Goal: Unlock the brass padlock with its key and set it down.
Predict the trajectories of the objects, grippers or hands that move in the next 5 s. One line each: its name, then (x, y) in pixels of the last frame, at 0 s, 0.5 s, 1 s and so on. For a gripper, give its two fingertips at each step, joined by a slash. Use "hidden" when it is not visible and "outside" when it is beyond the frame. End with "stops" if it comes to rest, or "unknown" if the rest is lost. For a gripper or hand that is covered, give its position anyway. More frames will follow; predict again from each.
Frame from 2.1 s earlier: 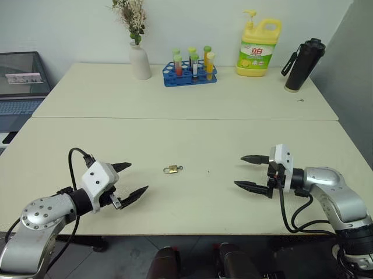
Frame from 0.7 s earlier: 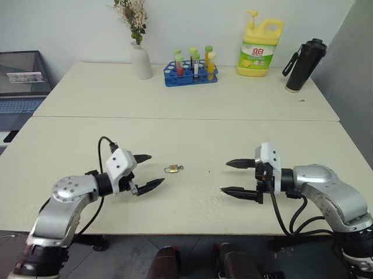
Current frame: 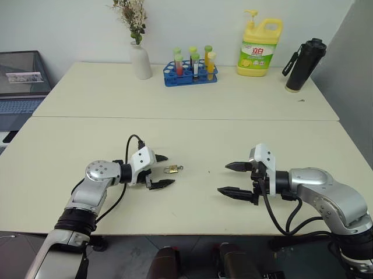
brass padlock: (171, 169) (174, 171) (189, 169) (206, 167) stops
small silver key: (180, 168) (182, 169) (198, 168) (217, 168) (221, 169) stops
left gripper: (169, 159)/(175, 180) (176, 167)/(178, 176) (192, 165)/(192, 174) (210, 162)/(208, 172) (214, 163)/(212, 173) (213, 163)/(211, 172) stops
right gripper: (224, 166)/(217, 189) (224, 165)/(216, 188) (230, 166)/(222, 188) (237, 166)/(229, 188) (232, 167)/(227, 184) (225, 167)/(221, 176) (217, 167)/(216, 169) stops

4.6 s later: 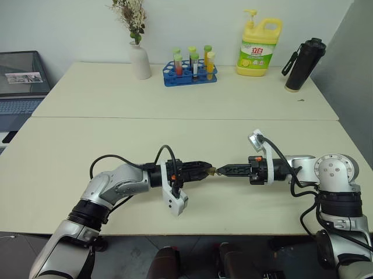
brass padlock: (209, 170) (208, 168) (207, 167) (207, 165) (207, 164) (207, 164) (207, 165) (207, 166) (207, 164) stops
small silver key: (219, 172) (218, 170) (217, 168) (217, 166) (217, 166) (217, 166) (217, 167) (217, 168) (217, 165) (219, 162) (218, 162)
left gripper: (212, 166)/(210, 173) (211, 163)/(209, 171) (210, 161)/(207, 170) (210, 159)/(207, 169) (210, 159)/(207, 169) (210, 159)/(207, 169) (210, 160)/(208, 169) (210, 161)/(208, 169) (210, 158)/(208, 168) (212, 156)/(209, 166) (212, 156)/(210, 171)
right gripper: (217, 170)/(216, 171) (215, 168)/(215, 170) (221, 165)/(219, 171) (221, 162)/(218, 172) (216, 163)/(215, 168) (216, 164)/(215, 166) (215, 165)/(215, 167) (217, 165)/(216, 168) (224, 158)/(219, 169) (216, 153)/(210, 169) (211, 156)/(208, 166)

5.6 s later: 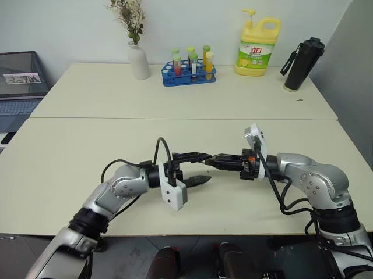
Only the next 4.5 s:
brass padlock: (207, 161) (211, 156) (211, 155) (210, 154) (210, 154) (210, 154) (210, 153) (211, 154) (214, 160) (217, 169)
small silver key: (218, 162) (223, 158) (222, 156) (221, 156) (221, 156) (221, 156) (221, 156) (222, 157) (224, 163) (226, 171)
left gripper: (212, 156)/(212, 177) (200, 141)/(203, 153) (202, 148)/(202, 151) (204, 151)/(204, 154) (206, 152)/(206, 155) (208, 150)/(208, 153) (208, 147)/(209, 150) (198, 150)/(200, 161) (190, 159)/(193, 186) (190, 161)/(194, 196)
right gripper: (206, 160)/(205, 163) (213, 155)/(213, 159) (214, 153)/(213, 158) (214, 153)/(213, 158) (214, 153)/(213, 158) (214, 153)/(213, 158) (214, 153)/(213, 158) (215, 155)/(213, 159) (217, 161)/(216, 164) (219, 170)/(218, 172)

